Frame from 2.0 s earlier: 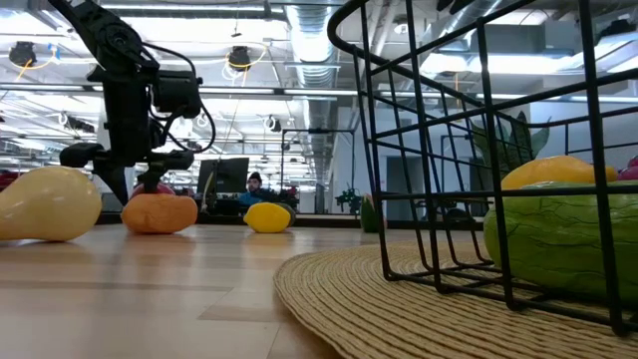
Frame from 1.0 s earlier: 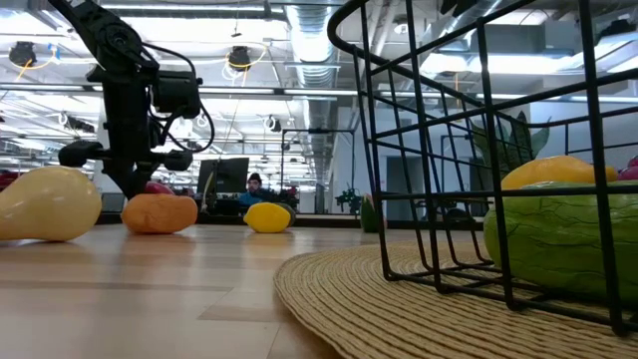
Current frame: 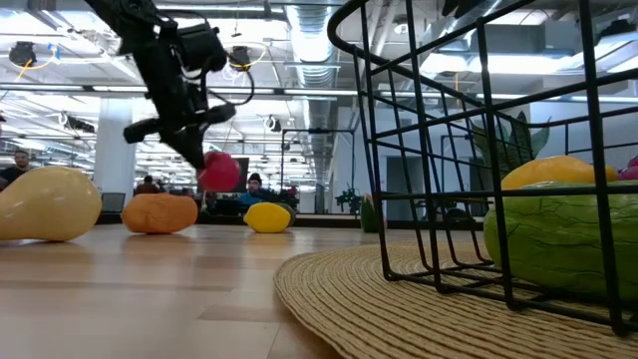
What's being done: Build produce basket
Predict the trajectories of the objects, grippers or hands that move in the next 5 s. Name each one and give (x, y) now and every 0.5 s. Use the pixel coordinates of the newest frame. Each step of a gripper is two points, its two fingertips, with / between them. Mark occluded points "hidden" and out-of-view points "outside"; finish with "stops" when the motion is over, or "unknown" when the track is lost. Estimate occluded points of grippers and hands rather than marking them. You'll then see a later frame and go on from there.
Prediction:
red pomegranate: (218, 173) (277, 103) (318, 24) (346, 6) hidden (482, 0) (520, 1) (516, 16) (494, 72) (473, 128) (473, 128)
green cabbage: (583, 242) (583, 242) (583, 242) (583, 242) (583, 242) (583, 242) (583, 242) (585, 242) (592, 242) (600, 241) (600, 241)
robot's left gripper: (202, 167)/(202, 167) (256, 100)/(256, 100) (291, 28)/(291, 28) outside outside outside outside (427, 10)/(427, 9) outside (284, 57)/(287, 55) (202, 127)/(207, 131)
robot's right gripper: (442, 15)/(455, 17) (449, 45)/(464, 44) (451, 83)/(463, 79) (452, 90)/(464, 86) (458, 91)/(471, 87) (455, 89)/(470, 88) (449, 87)/(464, 86) (449, 87)/(464, 86) (448, 87)/(464, 86) (451, 87)/(464, 86) (438, 85)/(449, 83)

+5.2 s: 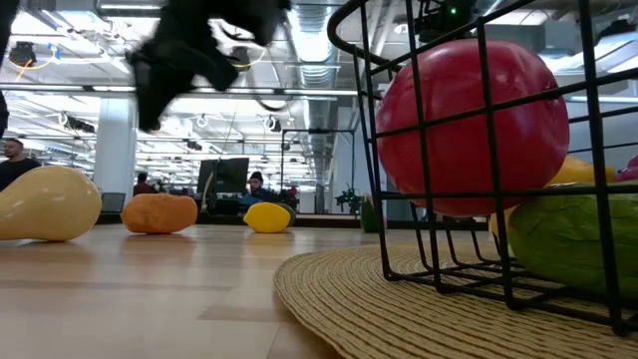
pale yellow pear: (45, 205) (45, 205) (45, 205) (48, 205) (53, 205) (69, 204) (123, 198) (204, 193) (188, 203) (159, 202) (158, 202)
robot's left gripper: (128, 126)/(135, 129) outside outside outside outside/(7, 247) (2, 250)/(4, 251) (140, 103)/(140, 103) (252, 16)/(252, 16) (235, 50)/(235, 50) (208, 24)/(208, 24) (129, 7)/(129, 7)
robot's right gripper: (432, 83)/(443, 81) (423, 79)/(435, 78) (414, 74)/(426, 74) (401, 67)/(412, 66) (398, 64)/(408, 64) (396, 62)/(405, 62) (397, 62)/(406, 61) (406, 47)/(410, 56) (411, 40)/(412, 45) (387, 63)/(388, 69) (355, 39)/(356, 46)

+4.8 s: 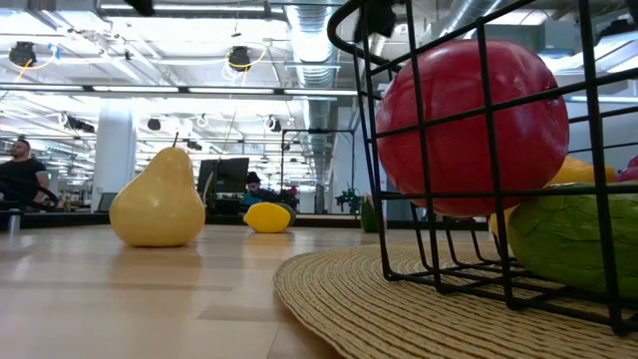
robot's left gripper: (148, 17)/(148, 17) outside outside outside (87, 9)/(87, 9) (160, 57)/(168, 39) (181, 101)/(194, 80) (170, 155)/(182, 141) (200, 155)/(213, 142) (190, 156)/(205, 142) (193, 163)/(194, 162)
robot's right gripper: (355, 36)/(355, 42) (319, 67)/(321, 76) (221, 52)/(231, 84) (199, 55)/(214, 88) outside/(256, 35) outside outside outside outside stops

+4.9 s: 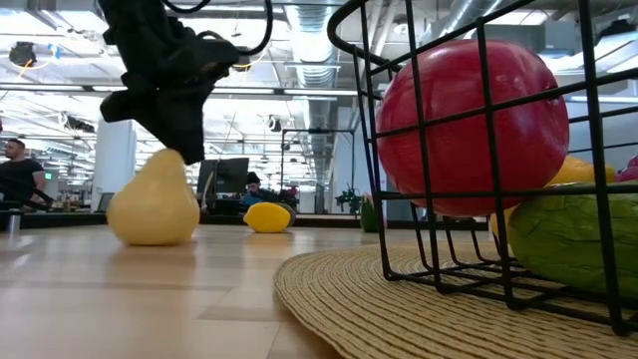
pale yellow pear: (154, 202) (155, 202) (155, 202) (155, 202) (155, 202) (162, 198) (196, 174) (273, 110) (379, 18) (465, 8) (509, 30)
robot's left gripper: (192, 163)/(199, 161) (189, 159)/(191, 158) (169, 119)/(172, 116) (159, 140)/(180, 125) (169, 151)/(190, 138) (173, 146)/(177, 143) (189, 145)/(189, 145) (279, 19)/(279, 19) outside outside outside

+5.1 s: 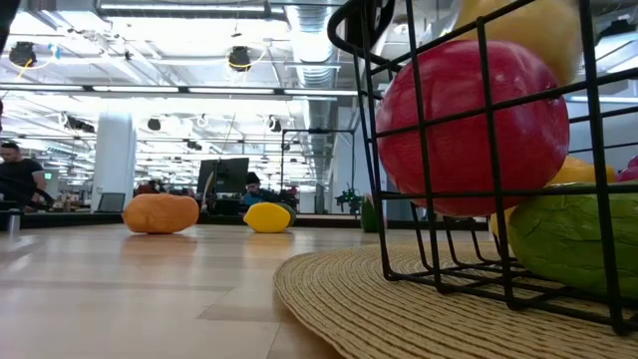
pale yellow pear: (515, 35) (512, 40) (513, 46) (532, 58) (528, 70) (542, 114) (560, 123) (577, 133) (588, 139) stops
robot's left gripper: outside outside outside outside outside outside outside outside (180, 36)/(187, 33) (121, 64)/(121, 63) (83, 80)/(81, 76)
robot's right gripper: outside outside outside outside outside outside/(407, 4) outside/(414, 9) (407, 34)/(420, 48) (372, 122)/(387, 130) (329, 152)/(355, 157) (345, 159)/(375, 158)

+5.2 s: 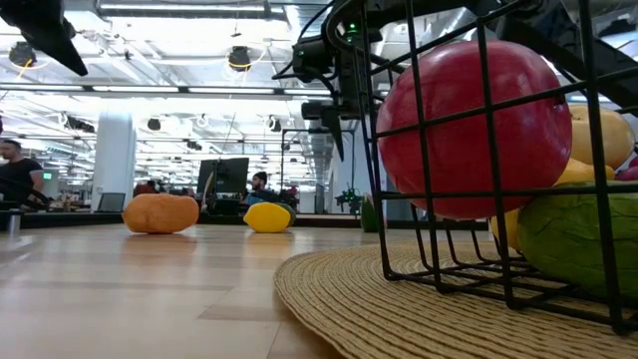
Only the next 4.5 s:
watermelon slice: (372, 213) (372, 213) (372, 213) (372, 213) (372, 213) (371, 213) (369, 212) (360, 196) (348, 117) (460, 30)
robot's left gripper: (85, 76)/(81, 71) (88, 74)/(83, 69) (86, 74)/(80, 69) (86, 74)/(80, 69) (84, 74)/(77, 68) (82, 74)/(75, 68) (79, 74)/(71, 67) stops
robot's right gripper: (347, 160)/(378, 158) (347, 172)/(376, 171) (354, 190)/(384, 186) (356, 190)/(385, 186) (361, 192)/(378, 190) (359, 201)/(378, 198) (362, 200)/(379, 197) (367, 198)/(368, 198) (355, 107)/(355, 107) outside

